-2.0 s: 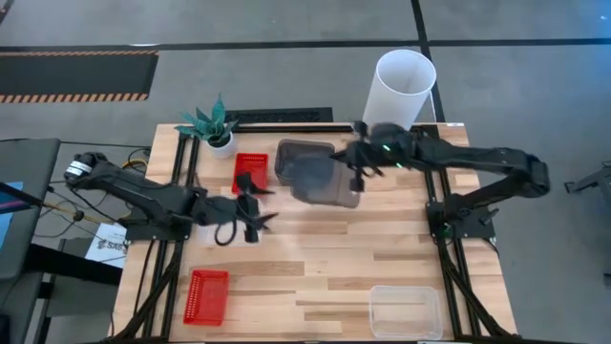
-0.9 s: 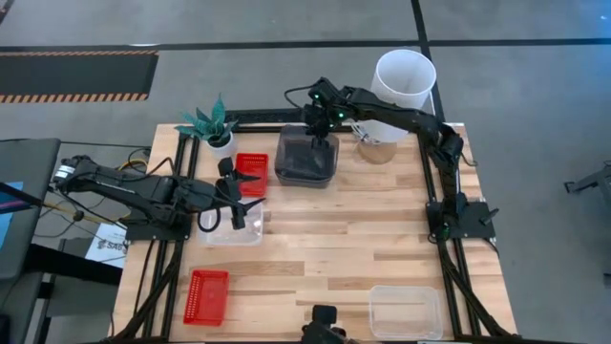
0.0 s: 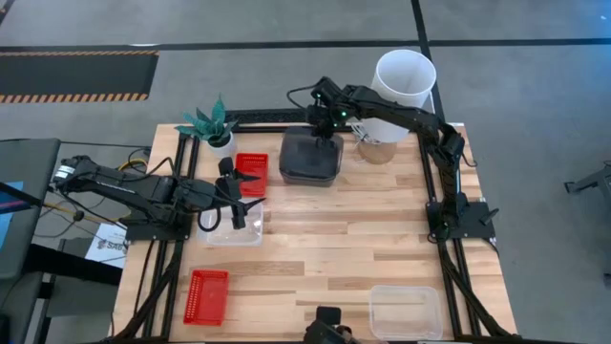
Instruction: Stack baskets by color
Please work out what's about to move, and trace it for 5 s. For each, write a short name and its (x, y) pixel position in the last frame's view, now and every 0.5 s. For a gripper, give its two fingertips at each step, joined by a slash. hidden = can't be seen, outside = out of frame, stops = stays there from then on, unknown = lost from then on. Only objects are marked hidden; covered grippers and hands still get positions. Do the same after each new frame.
red plastic basket: (206, 297) (206, 297) (206, 297) (206, 297) (206, 297) (206, 297) (208, 297) (212, 298) (230, 241) (249, 159) (249, 163)
robot's left gripper: (261, 179)/(265, 198) (261, 180)/(265, 199) (264, 195)/(264, 214) (250, 249)/(243, 268) (222, 264)/(217, 281) (215, 264)/(211, 281) (216, 267)/(214, 278) (215, 281)/(215, 281) (250, 218)/(250, 218) (248, 135)/(248, 135) (251, 140)/(251, 140)
robot's right gripper: (312, 137)/(312, 134) (310, 136)/(311, 128) (324, 171)/(323, 164) (347, 243)/(346, 235) (337, 266)/(336, 257) (332, 270)/(332, 261) (331, 270)/(331, 261) (332, 269)/(332, 261) (332, 269)/(332, 261) (329, 261)/(328, 253) (331, 260)/(330, 251)

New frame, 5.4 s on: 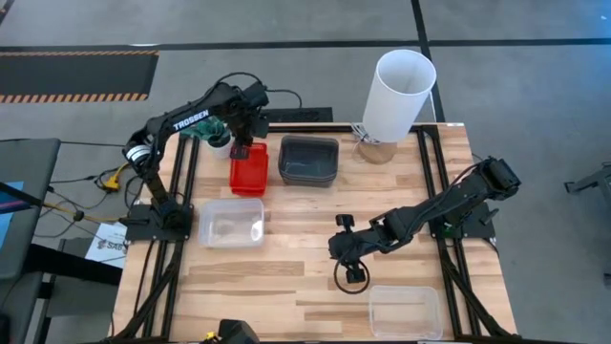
robot's left gripper: (251, 147)/(251, 147) (251, 151)/(251, 151) (251, 153)/(250, 155) (250, 151)/(249, 157) (253, 151)/(252, 157) (254, 157)/(254, 157) (258, 153)/(258, 153) (265, 163)/(265, 163) (260, 214)/(260, 214) (271, 214)/(266, 225) (274, 211)/(268, 227)
robot's right gripper: (331, 258)/(330, 250) (329, 255)/(328, 247) (330, 255)/(329, 247) (331, 255)/(330, 247) (346, 254)/(346, 246) (353, 266)/(353, 257) (353, 265)/(353, 256) (363, 264)/(364, 256) (400, 290)/(403, 283) (404, 288)/(405, 278) (402, 291)/(404, 272)

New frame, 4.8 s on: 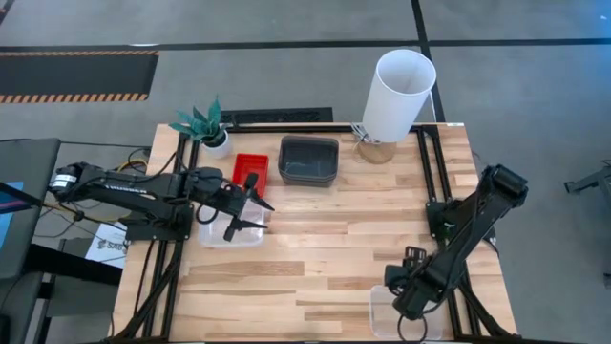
clear plastic container: (406, 312) (406, 312) (390, 301) (302, 252) (246, 216) (232, 211) (237, 209) (229, 216) stops
robot's left gripper: (274, 211)/(268, 227) (274, 211)/(268, 227) (256, 198)/(255, 212) (215, 140)/(226, 151) (188, 104)/(204, 113) (195, 94)/(208, 105) (198, 93)/(211, 105) (198, 93)/(210, 104) (207, 109)/(217, 122) (229, 138)/(230, 152) (246, 168)/(243, 182)
robot's right gripper: (404, 291)/(406, 272) (402, 292)/(403, 275) (390, 275)/(390, 275) (302, 229)/(302, 229) (246, 185)/(246, 185) (234, 193)/(234, 193) (239, 191)/(239, 190) (241, 193)/(241, 187) (250, 201)/(249, 187) (294, 210)/(292, 197) (312, 211)/(310, 205)

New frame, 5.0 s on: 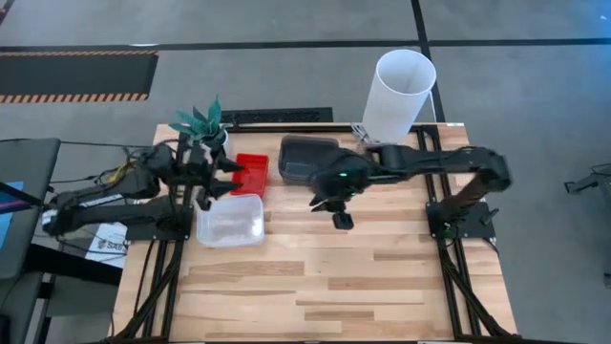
robot's left gripper: (246, 168)/(243, 182) (247, 180)/(245, 195) (234, 186)/(231, 201) (235, 190)/(233, 204) (237, 185)/(237, 198) stops
robot's right gripper: (312, 211)/(310, 205) (339, 195)/(339, 192) (361, 189)/(361, 189) (367, 193)/(367, 193) (376, 195)/(376, 194) (381, 191)/(381, 190) stops

